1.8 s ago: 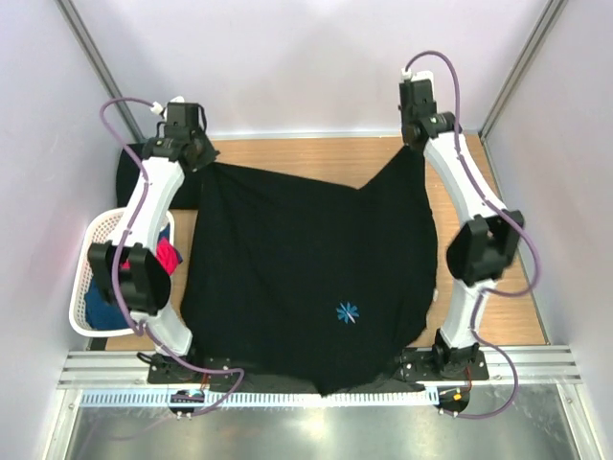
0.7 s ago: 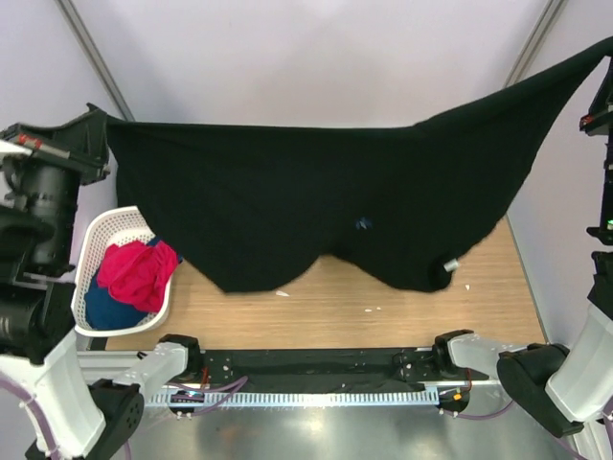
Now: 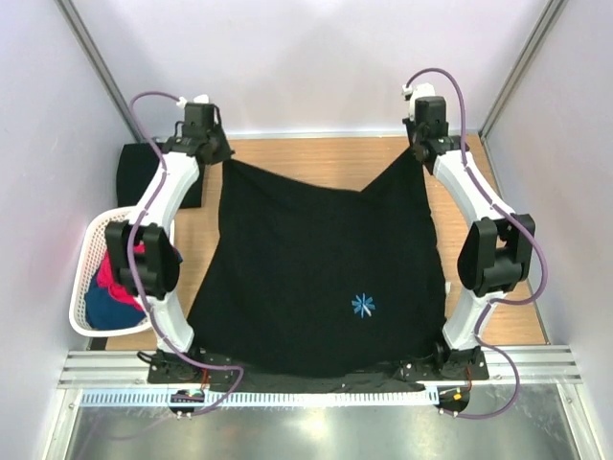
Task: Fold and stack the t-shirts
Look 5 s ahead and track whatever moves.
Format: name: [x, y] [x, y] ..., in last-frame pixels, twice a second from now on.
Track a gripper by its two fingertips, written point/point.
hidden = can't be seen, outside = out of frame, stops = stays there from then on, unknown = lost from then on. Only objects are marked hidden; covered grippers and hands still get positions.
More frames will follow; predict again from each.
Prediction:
black t-shirt with blue star print: [320, 271] [347, 104] [359, 175] [336, 321] [316, 282] [324, 286] [325, 276] [327, 256] stops
robot's left gripper: [227, 151]/[228, 151] [184, 76]/[184, 76] [110, 132]/[110, 132] outside [149, 124]/[149, 124] [210, 173]/[210, 173] [234, 149]/[234, 149] [235, 146]/[236, 146] [234, 146]/[234, 146] [235, 148]/[235, 148] [230, 157]/[230, 157]
robot's right gripper: [423, 137]/[423, 137] [517, 37]/[517, 37] outside outside [535, 63]/[535, 63] [447, 162]/[447, 161] [427, 133]/[427, 133] [425, 116]/[425, 116] [425, 123]/[425, 123] [426, 116]/[426, 116] [426, 138]/[427, 138]

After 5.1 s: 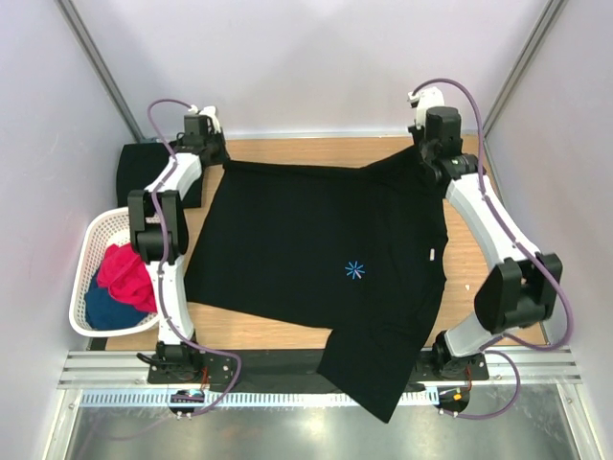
black t-shirt with blue star print: [326, 259] [325, 264] [324, 270] [324, 275] stops
robot's left gripper: [228, 156]/[228, 156] [224, 170]/[224, 170] [220, 187]/[220, 187] [217, 187]/[217, 187] [214, 188]/[214, 188] [213, 197]/[213, 197] [201, 198]/[221, 202] [204, 178]/[234, 170] [215, 195]/[229, 189] [215, 198]/[226, 194] [211, 186]/[220, 182]
robot's right gripper: [430, 143]/[430, 142] [422, 179]/[423, 179] [416, 211]/[417, 211] [419, 215]/[419, 215] [419, 213]/[420, 213] [407, 246]/[407, 246] [378, 253]/[409, 248] [376, 232]/[408, 235] [380, 231]/[409, 237] [384, 241]/[412, 248] [390, 249]/[418, 256]

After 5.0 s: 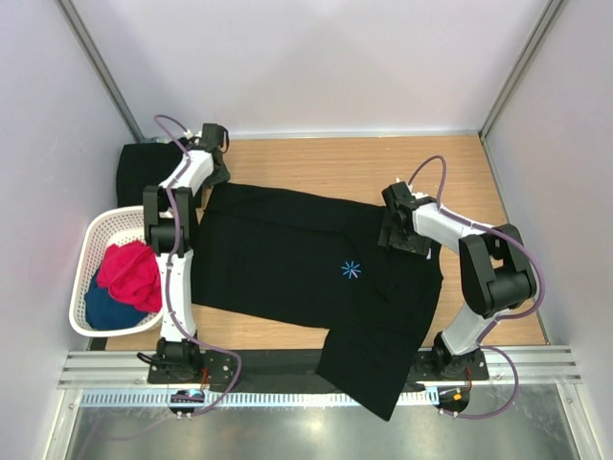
black t-shirt with blue star print: [324, 276] [325, 272] [328, 268] [329, 264] stops
robot's left gripper: [211, 186]/[220, 183] [213, 191]/[222, 188] [211, 189]/[219, 187] [212, 190]/[218, 189] [212, 191]/[216, 191] [212, 191]/[212, 191] [207, 189]/[211, 189] [202, 166]/[226, 161] [224, 189]/[253, 179] [218, 199]/[248, 187] [212, 210]/[242, 198]
robot's right gripper: [390, 249]/[418, 255] [392, 249]/[420, 255] [400, 244]/[427, 247] [394, 227]/[420, 227] [393, 225]/[419, 224] [393, 223]/[418, 223] [392, 221]/[418, 220] [384, 201]/[413, 201] [375, 222]/[396, 224] [375, 224]/[385, 225] [368, 227]/[370, 228]

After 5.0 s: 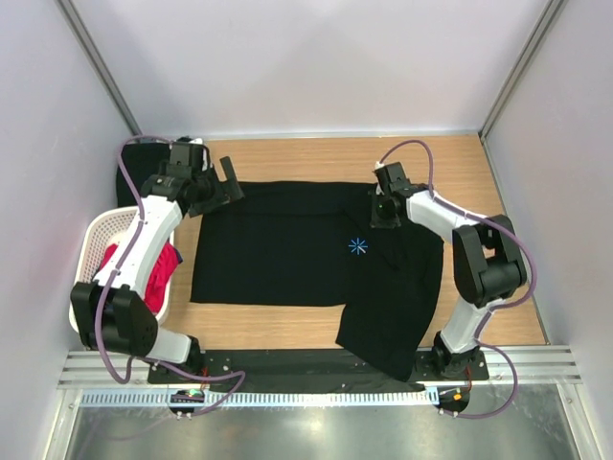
robot's left gripper: [212, 208]/[243, 196] [210, 214]/[241, 203] [212, 222]/[243, 213] [207, 226]/[240, 217] [202, 234]/[235, 224] [203, 236]/[236, 226] [201, 239]/[234, 229] [201, 243]/[233, 232] [202, 252]/[234, 240] [209, 254]/[239, 241] [272, 238]/[298, 232]
robot's right gripper: [371, 228]/[373, 228] [342, 254]/[345, 253] [340, 213]/[366, 213] [363, 215]/[386, 217] [363, 222]/[384, 223] [370, 217]/[389, 217] [377, 220]/[379, 220] [376, 218]/[376, 218] [353, 240]/[353, 240] [342, 246]/[360, 247] [388, 236]/[404, 242]

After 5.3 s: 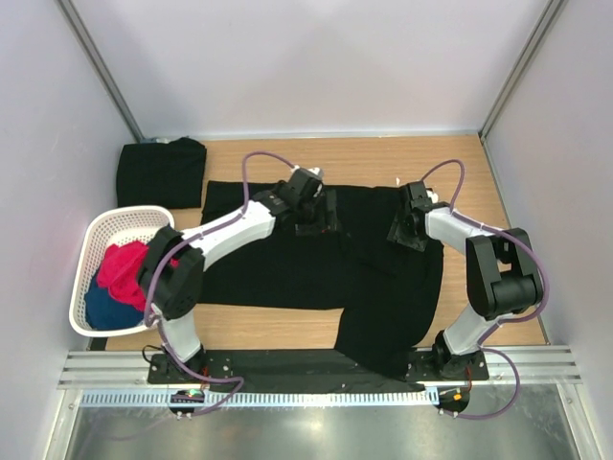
black t-shirt with blue star print: [326, 262] [329, 260] [331, 258] [331, 258] [333, 254] [336, 244] [339, 233] [341, 228] stops
robot's left gripper: [320, 232]/[341, 229] [351, 237]/[359, 236] [351, 243]/[356, 243] [335, 228]/[344, 228] [253, 190]/[263, 187] [239, 202]/[248, 198] [250, 181]/[258, 178] [238, 156]/[263, 147] [200, 226]/[226, 209] [203, 278]/[216, 263] [211, 277]/[221, 266]
robot's right gripper: [394, 242]/[410, 248] [401, 236]/[416, 243] [402, 233]/[417, 239] [401, 217]/[417, 224] [395, 191]/[411, 198] [396, 197]/[413, 203] [404, 178]/[420, 183] [408, 142]/[437, 152] [433, 213]/[463, 235] [428, 261]/[454, 286] [435, 264]/[463, 287]

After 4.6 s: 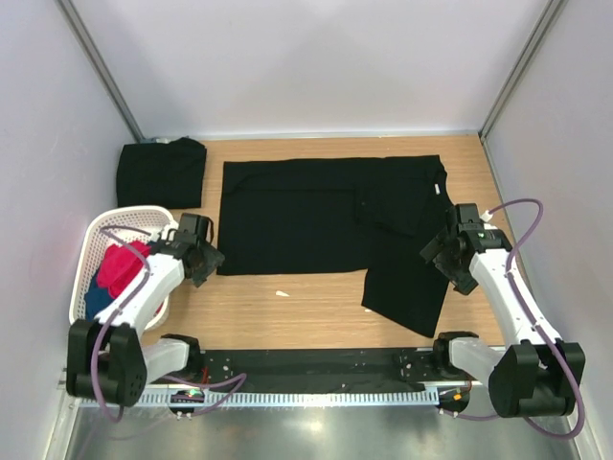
robot's left gripper: [206, 277]/[218, 263] [213, 277]/[222, 267] [218, 273]/[219, 272] [220, 270]/[220, 270] [221, 269]/[221, 269] [219, 268]/[219, 268] [210, 261]/[210, 261] [205, 247]/[205, 247] [202, 241]/[202, 241] stops
robot's right gripper: [428, 263]/[455, 287] [437, 264]/[466, 287] [442, 275]/[470, 298] [431, 297]/[459, 319] [420, 306]/[446, 327] [406, 298]/[431, 318] [411, 291]/[431, 315] [398, 311]/[422, 330] [399, 317]/[419, 336] [393, 324]/[415, 341] [395, 328]/[403, 335]

